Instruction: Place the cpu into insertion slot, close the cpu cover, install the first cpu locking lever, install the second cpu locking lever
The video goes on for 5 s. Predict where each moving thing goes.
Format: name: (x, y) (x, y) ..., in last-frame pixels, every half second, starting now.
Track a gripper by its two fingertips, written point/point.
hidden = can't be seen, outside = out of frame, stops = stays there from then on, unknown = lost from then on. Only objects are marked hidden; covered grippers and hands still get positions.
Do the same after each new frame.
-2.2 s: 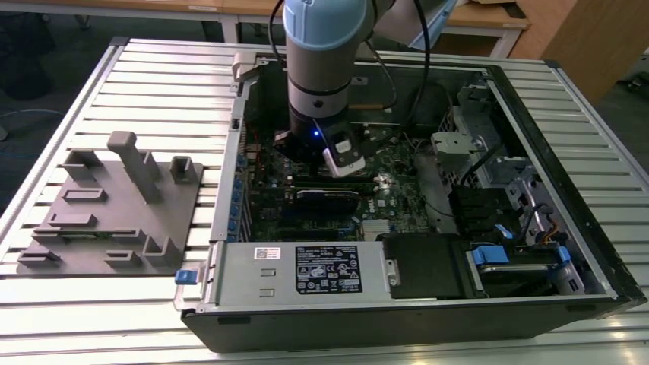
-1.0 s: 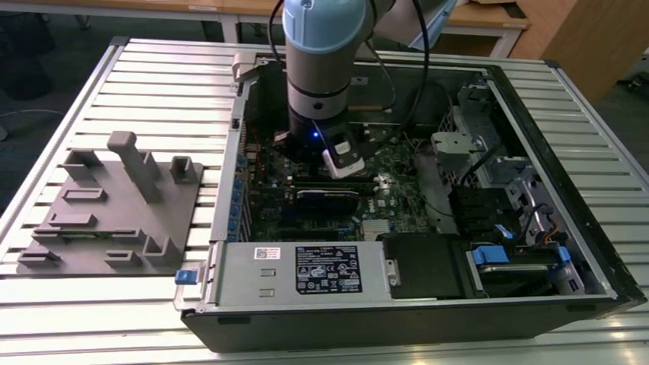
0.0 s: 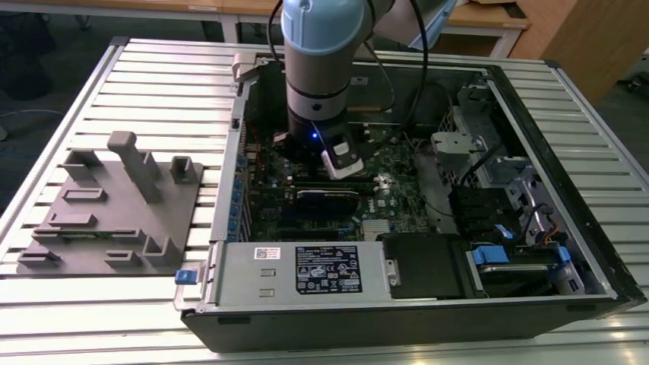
gripper: (313, 177)/(313, 177) (313, 177)/(313, 177) (313, 177)/(313, 177) (313, 177)/(313, 177) (313, 174)/(313, 174) (314, 171)/(314, 171) (314, 167)/(314, 167) (314, 167)/(314, 167) (317, 167)/(317, 167) (326, 167)/(326, 167) (331, 167)/(331, 167)

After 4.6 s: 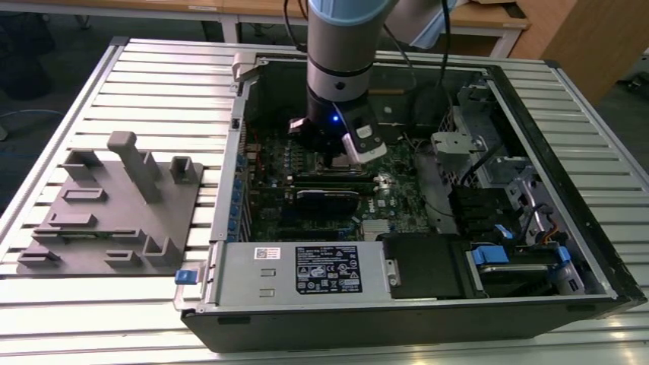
gripper: (328, 167)/(328, 167) (331, 166)/(331, 166) (333, 164)/(332, 164) (333, 163)/(333, 163) (334, 162)/(333, 162) (336, 161)/(336, 161) stops

